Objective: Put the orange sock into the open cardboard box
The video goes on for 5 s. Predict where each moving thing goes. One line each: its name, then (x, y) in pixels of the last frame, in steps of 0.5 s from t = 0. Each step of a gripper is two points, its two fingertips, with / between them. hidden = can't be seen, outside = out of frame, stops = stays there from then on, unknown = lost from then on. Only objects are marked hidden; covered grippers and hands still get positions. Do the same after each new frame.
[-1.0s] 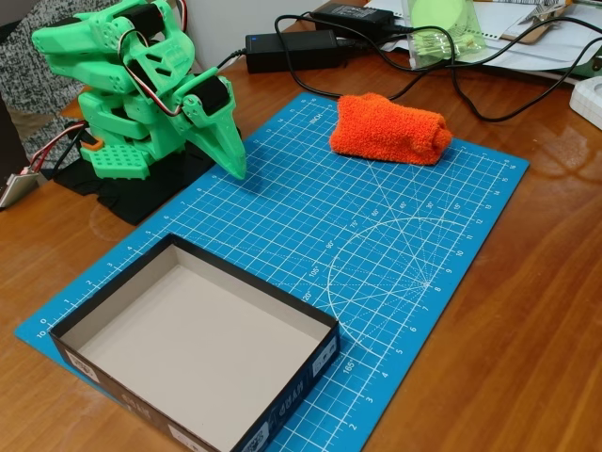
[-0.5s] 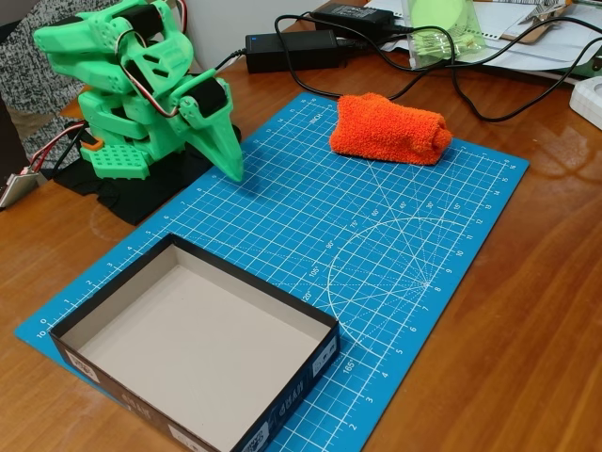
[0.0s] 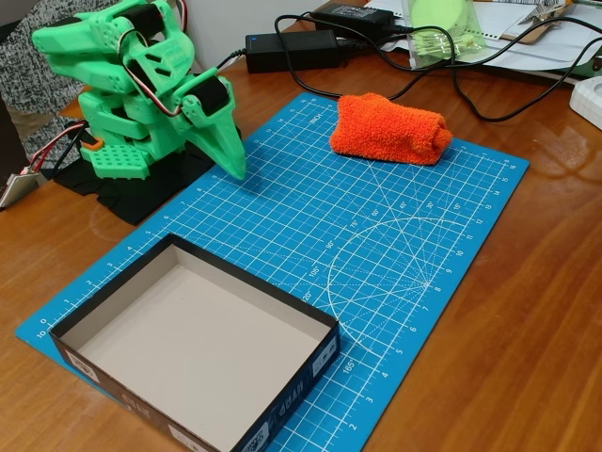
orange sock: (389, 129) (389, 129) (389, 129) (389, 129) (389, 129) (389, 129) (389, 129) (389, 129) (390, 130) (392, 133) (391, 109)
gripper: (241, 175)/(241, 175) (239, 177)/(239, 177) (240, 176)/(240, 176) (244, 173)/(244, 173) (276, 100)/(279, 97) (356, 115)/(384, 100) (369, 131)/(396, 110) (405, 131)/(408, 129) (384, 154)/(410, 124) (402, 158)/(427, 127) (424, 119)/(426, 117)

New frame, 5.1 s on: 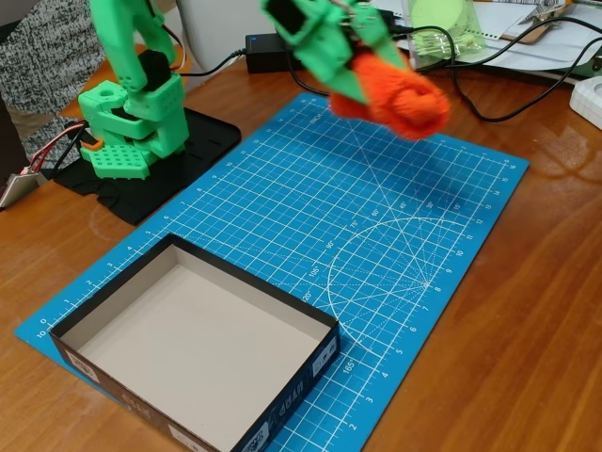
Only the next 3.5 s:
orange sock: (389, 95) (170, 290) (201, 314) (200, 321) (199, 329) stops
gripper: (407, 117)/(410, 114) (167, 324)/(170, 323) (209, 344)/(213, 343) (199, 343)/(203, 341) (193, 348)/(246, 326) (195, 310)/(263, 288) (272, 109)/(312, 72) (254, 168)/(254, 168)

